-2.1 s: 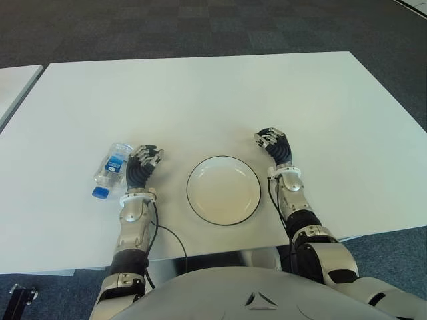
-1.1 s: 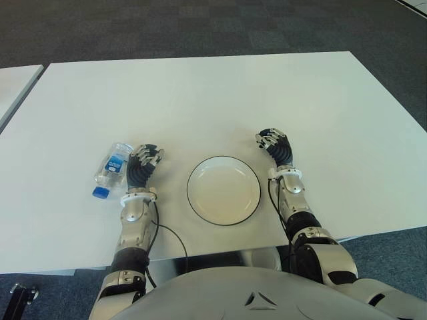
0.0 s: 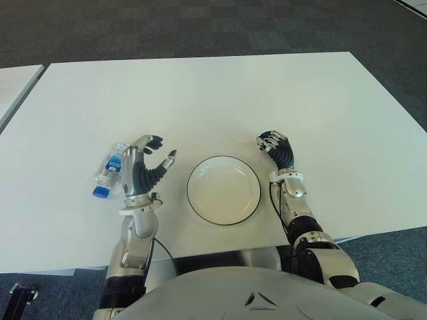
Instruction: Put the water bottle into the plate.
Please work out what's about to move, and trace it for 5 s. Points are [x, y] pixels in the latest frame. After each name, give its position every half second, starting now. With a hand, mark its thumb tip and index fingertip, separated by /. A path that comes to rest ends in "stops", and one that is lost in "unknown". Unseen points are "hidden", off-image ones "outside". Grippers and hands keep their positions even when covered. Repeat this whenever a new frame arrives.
clear water bottle with blue cap: [113, 169] [113, 169] [113, 169] [113, 169] [113, 169] [113, 169] [110, 166] [109, 163] [108, 164] [109, 169] [108, 177]
left robot hand: [175, 151]/[161, 139] [171, 153]/[148, 133] [144, 144]/[88, 120] [125, 134]/[57, 121] [132, 133]/[77, 118] [150, 142]/[110, 125] [154, 143]/[120, 127] [154, 143]/[122, 128] [152, 142]/[120, 129] [150, 145]/[121, 135] [145, 150]/[126, 145]

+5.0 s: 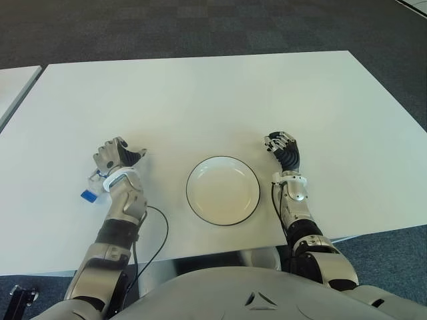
clear water bottle with blue cap: [108, 177] [109, 179] [109, 180] [109, 180] [112, 180] [115, 181] stops
left robot hand: [145, 150]/[126, 145] [148, 153]/[128, 145] [150, 153]/[129, 144] [151, 152]/[130, 143] [147, 148]/[116, 132] [141, 144]/[94, 118] [134, 141]/[73, 106] [129, 151]/[73, 122] [132, 163]/[84, 136] [139, 173]/[99, 151] [149, 177]/[118, 157]

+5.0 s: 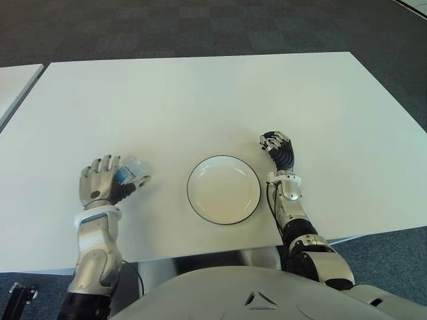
clear water bottle with blue cap: [117, 179] [114, 170] [115, 165] [109, 159] [109, 156] [108, 155] [111, 154] [115, 152] [123, 144] [141, 121] [163, 110]
left robot hand: [149, 177]/[118, 157] [147, 163]/[117, 142] [146, 158]/[117, 135] [140, 153]/[112, 131] [136, 154]/[111, 139] [135, 153]/[110, 139] [137, 152]/[111, 139] [140, 151]/[115, 139] [148, 145]/[122, 131] [169, 123]/[140, 103] [191, 116]/[164, 89]

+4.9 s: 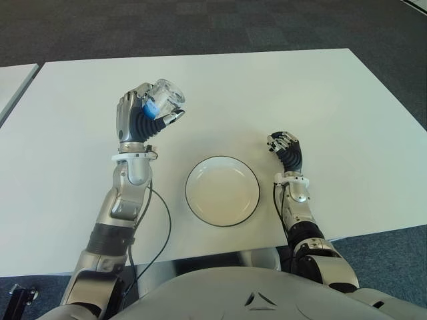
clear water bottle with blue cap: [154, 107] [186, 119] [214, 140] [222, 161] [223, 174] [219, 181] [218, 181] [218, 183] [214, 185] [213, 187] [212, 189]
left robot hand: [183, 111]/[153, 86] [213, 129]/[191, 96] [236, 154]/[226, 119] [242, 176]/[237, 142] [242, 191]/[239, 157] [239, 198]/[235, 165] [238, 199]/[234, 166] [238, 203]/[240, 164] [236, 198]/[235, 155] [235, 187]/[228, 141] [234, 176]/[222, 128]

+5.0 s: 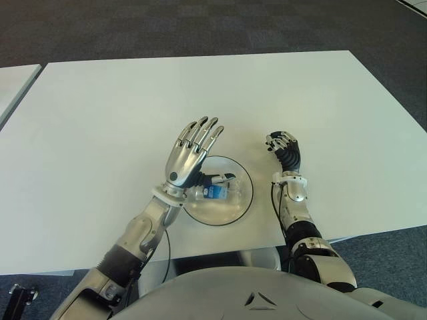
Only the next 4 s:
left robot hand: [234, 176]/[222, 128] [205, 161]/[176, 119] [168, 149]/[124, 121] [159, 152]/[115, 131] [155, 154]/[118, 138] [154, 152]/[129, 139] [153, 149]/[139, 141] [154, 148]/[145, 140] [154, 147]/[148, 141]

